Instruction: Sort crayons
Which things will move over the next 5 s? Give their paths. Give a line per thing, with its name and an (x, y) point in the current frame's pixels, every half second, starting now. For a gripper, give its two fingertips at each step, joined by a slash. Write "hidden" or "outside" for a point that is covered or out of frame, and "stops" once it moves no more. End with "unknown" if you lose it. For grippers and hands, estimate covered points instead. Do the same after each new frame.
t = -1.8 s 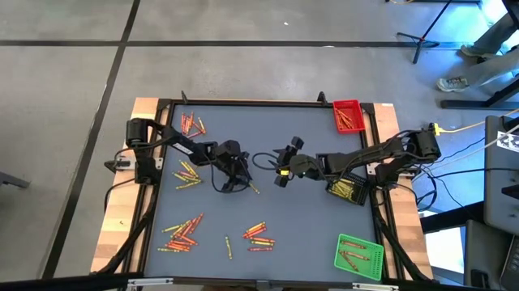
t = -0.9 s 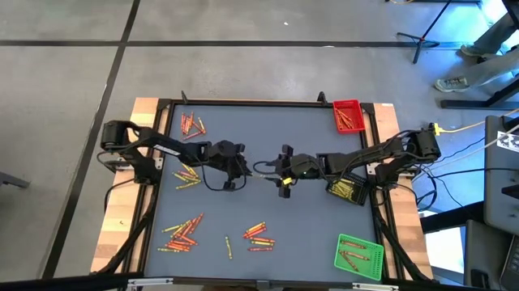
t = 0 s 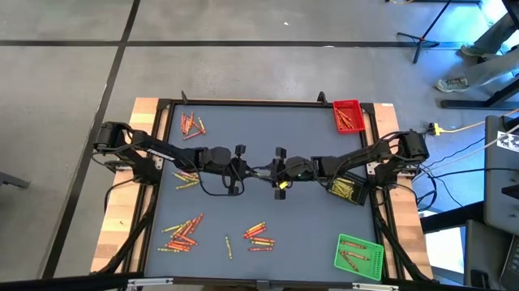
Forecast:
yellow crayon: (259, 173) (259, 173) hidden hidden hidden (341, 187) hidden hidden (342, 191) stops
robot's left gripper: (258, 174)/(258, 175) (259, 174)/(258, 174) (259, 173)/(257, 180) (258, 173)/(257, 180) (258, 173)/(257, 179) (258, 172)/(257, 178) (259, 171)/(258, 177) (262, 168)/(260, 178) (254, 186)/(251, 196) (247, 202)/(245, 213) (247, 209)/(244, 220)
robot's right gripper: (260, 178)/(260, 170) (260, 174)/(260, 173) (276, 173)/(276, 172) (320, 188)/(320, 187) (345, 190)/(346, 189) (347, 195)/(352, 190) (323, 181)/(331, 172) (303, 179)/(308, 167) (276, 185)/(280, 167) (267, 204)/(267, 188) (267, 212)/(266, 195)

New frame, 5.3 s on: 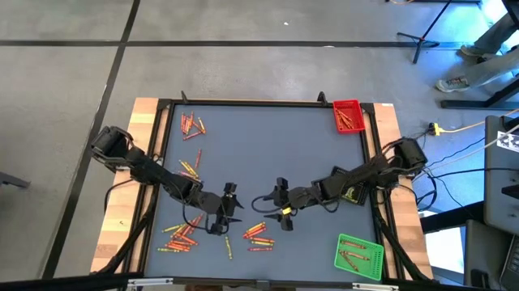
yellow crayon: (255, 227) (255, 227) (255, 227) (255, 226) (254, 218) (252, 210) (249, 211) (251, 207) (269, 198) (305, 184) (326, 175)
robot's left gripper: (245, 211)/(241, 221) (240, 213)/(236, 223) (237, 216)/(233, 226) (239, 211)/(235, 222) (240, 206)/(238, 217) (239, 203)/(239, 213) (239, 200)/(240, 210) (244, 200)/(243, 210) (250, 194)/(249, 206) stops
robot's right gripper: (264, 216)/(263, 201) (257, 224)/(256, 209) (260, 226)/(259, 211) (262, 224)/(260, 209) (261, 220)/(260, 204) (253, 213)/(253, 198) (253, 211)/(253, 204) (253, 208)/(253, 207) (265, 199)/(265, 198) (306, 180)/(307, 179) (335, 178)/(336, 178)

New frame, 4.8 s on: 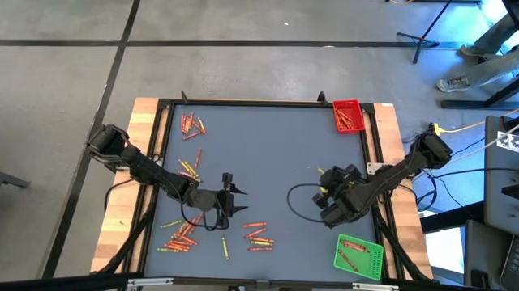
yellow crayon: (326, 175) hidden hidden hidden (343, 183) (343, 183) (343, 183) (343, 183) (343, 183) (343, 183) hidden
orange crayon: (255, 225) (255, 225) (255, 225) (255, 225) (255, 225) (255, 225) (255, 225) (255, 224) (257, 217) (261, 204) (284, 173)
robot's left gripper: (249, 195)/(248, 207) (249, 195)/(248, 206) (249, 195)/(248, 207) (249, 197)/(248, 208) (245, 207)/(244, 218) (244, 212)/(242, 223) (244, 211)/(242, 222) stops
robot's right gripper: (326, 177)/(327, 176) (343, 181)/(344, 181) (344, 189)/(349, 186) (298, 199)/(304, 188) (269, 218)/(270, 206) (260, 227)/(259, 215) (261, 226)/(260, 215) (262, 223)/(261, 216) (262, 219)/(262, 219) (269, 205)/(269, 204) (291, 175)/(291, 174)

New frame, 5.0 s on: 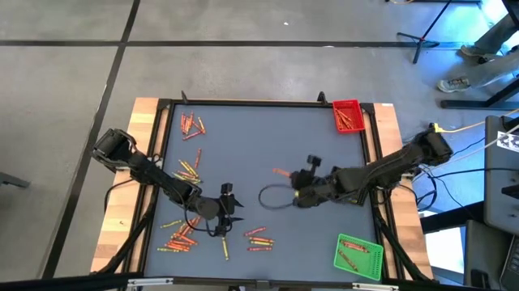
orange crayon: (284, 173) (334, 127) hidden hidden hidden (344, 120) stops
robot's right gripper: (291, 175)/(291, 174) (326, 130)/(327, 129) (345, 118)/(346, 118) (345, 119)/(347, 119) (337, 122)/(344, 119) (306, 139)/(311, 134) (279, 184)/(281, 176) (267, 221)/(265, 213) (260, 236)/(257, 228) (261, 231)/(259, 224) (260, 226)/(260, 225)

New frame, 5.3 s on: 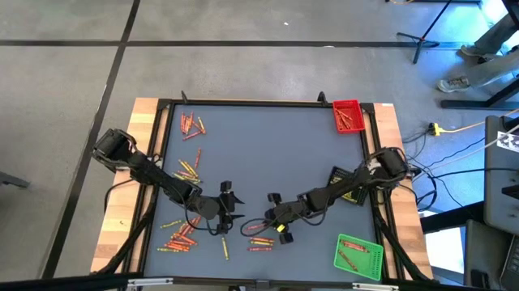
red crayon: (258, 226) (281, 233) (313, 237) (342, 243) (356, 246) (355, 247) hidden (355, 247) stops
robot's right gripper: (266, 226)/(265, 225) (291, 232)/(291, 231) (323, 239)/(323, 237) (358, 253)/(358, 252) (369, 255)/(370, 254) (360, 249)/(365, 243) (317, 235)/(319, 227) (281, 239)/(281, 230) (267, 238)/(267, 229) (267, 242)/(266, 233) (267, 238)/(267, 232)

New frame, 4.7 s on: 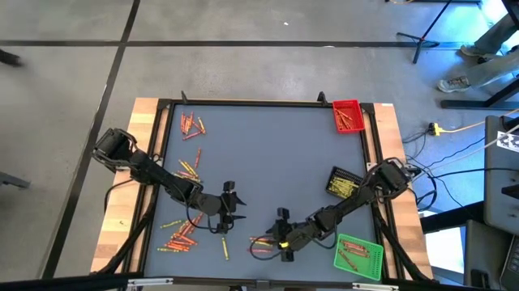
orange crayon: (262, 239) (261, 236) (262, 230) (270, 212) (301, 170) (331, 133) (345, 116) hidden hidden (346, 115) (346, 115)
robot's right gripper: (267, 241)/(266, 232) (267, 234)/(267, 232) (267, 229)/(267, 228) (275, 215)/(275, 213) (309, 171)/(309, 170) (335, 139)/(336, 139) (354, 123)/(355, 123) (346, 122)/(347, 122) (346, 121)/(352, 120) (321, 132)/(328, 128) (300, 164)/(304, 158)

